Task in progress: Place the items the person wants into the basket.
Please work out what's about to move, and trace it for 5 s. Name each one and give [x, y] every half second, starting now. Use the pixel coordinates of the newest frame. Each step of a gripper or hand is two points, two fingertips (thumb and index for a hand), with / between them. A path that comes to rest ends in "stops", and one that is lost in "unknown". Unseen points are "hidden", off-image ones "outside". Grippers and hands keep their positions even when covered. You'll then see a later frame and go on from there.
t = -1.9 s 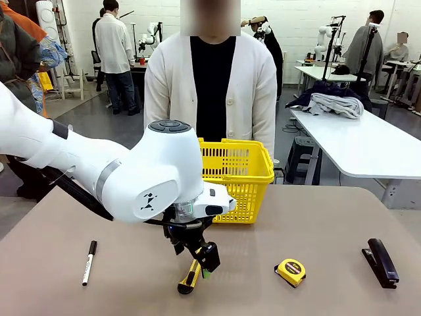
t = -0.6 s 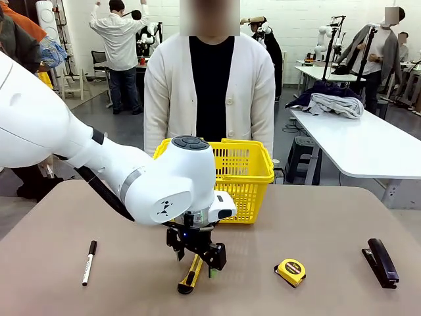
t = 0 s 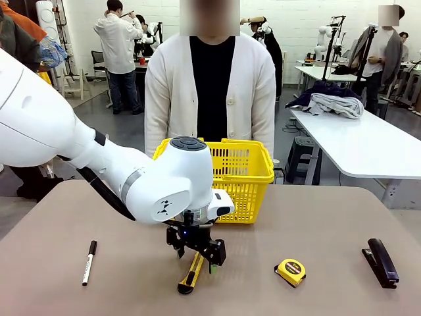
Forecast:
yellow and black utility knife: [191, 273] [191, 273] [191, 272] [191, 271] [177, 231] [171, 187] [177, 168] [184, 155] [192, 142] [202, 151] [205, 164]
robot's left gripper: [212, 271]/[183, 258] [203, 270]/[194, 266] [201, 266]/[198, 265] [203, 267]/[196, 263] [192, 229]/[185, 224] [187, 177]/[179, 171] [188, 179]/[181, 173] [187, 175]/[181, 169] [199, 148]/[197, 142] [214, 153]/[214, 148] [212, 175]/[212, 170]

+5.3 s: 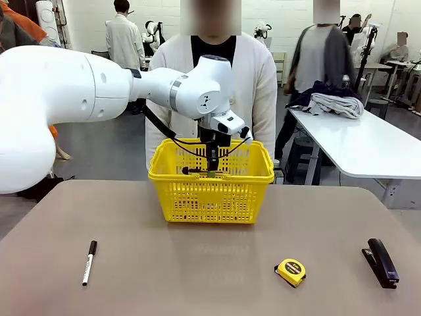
yellow and black utility knife: [205, 172] [205, 184] [207, 205] stops
robot's left gripper: [212, 178]/[212, 173] [212, 186]/[210, 175] [212, 185]/[210, 174] [213, 184]/[210, 169] [216, 165]/[214, 149] [186, 153]/[183, 133] [146, 188]/[141, 163] [144, 195]/[139, 171] [145, 195]/[140, 170] [112, 160]/[114, 142] [13, 124]/[27, 112]

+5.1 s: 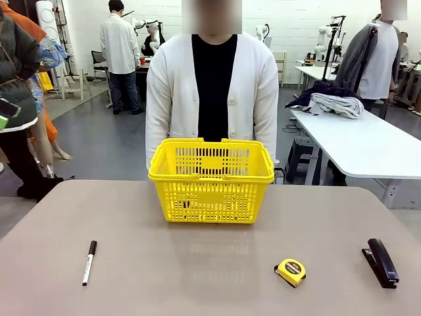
human hand: outside outside outside outside outside outside [309, 186]/[328, 202] [340, 197]/[367, 221] [340, 201]/[367, 226] [335, 199]/[360, 224] [332, 198]/[357, 222]
robot's left gripper: [5, 126]/[18, 115] outside/[5, 127] outside/[9, 133] stops
robot's right gripper: outside outside outside outside outside outside outside outside outside outside outside/[408, 217]

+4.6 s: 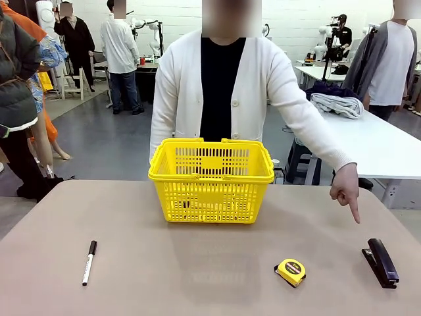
black stapler: [382, 263] [382, 263] [382, 263] [382, 263] [382, 263] [382, 263] [382, 263] [382, 263] [389, 256] [407, 208] [419, 147]
human hand: [334, 199]/[359, 223] [332, 198]/[357, 222] [332, 198]/[357, 221] [332, 198]/[357, 221] [300, 184]/[311, 201] [268, 169]/[266, 180] outside outside outside outside outside
robot's right gripper: outside outside/[398, 216] [412, 220]/[380, 221] [412, 220]/[380, 221] [407, 230]/[375, 231] [398, 246]/[367, 247] [393, 257]/[369, 259] [388, 265]/[374, 266] [387, 263]/[377, 264] [412, 216]/[401, 217] outside

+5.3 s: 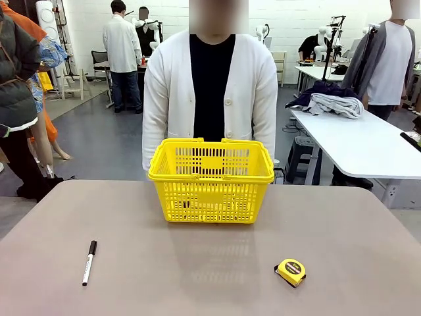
black stapler: [419, 142] [418, 143] [418, 143] [355, 121] [259, 110] [220, 134] [218, 140] [217, 142] [215, 144] [211, 161] [213, 171]
robot's right gripper: outside outside outside [344, 118]/[336, 121] [258, 110]/[254, 115] [217, 134]/[215, 140] [214, 140]/[213, 146] [214, 140]/[213, 146] [211, 145]/[210, 150] [206, 162]/[206, 168] [207, 170]/[208, 176]

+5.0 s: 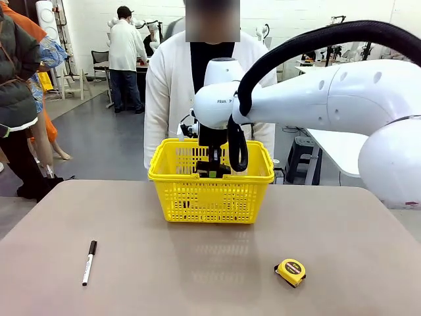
yellow and black utility knife: [207, 205] [207, 205] [205, 210] [203, 214] stops
black stapler: [213, 171] [213, 181] [211, 193] [210, 201] stops
robot's right gripper: [207, 170]/[208, 176] [207, 182]/[207, 188] [206, 178]/[207, 188] [206, 170]/[207, 185] [220, 131]/[220, 145] [297, 119]/[294, 133] [339, 158]/[334, 175] [339, 165]/[334, 180] [339, 163]/[333, 179] [370, 151]/[375, 165] outside

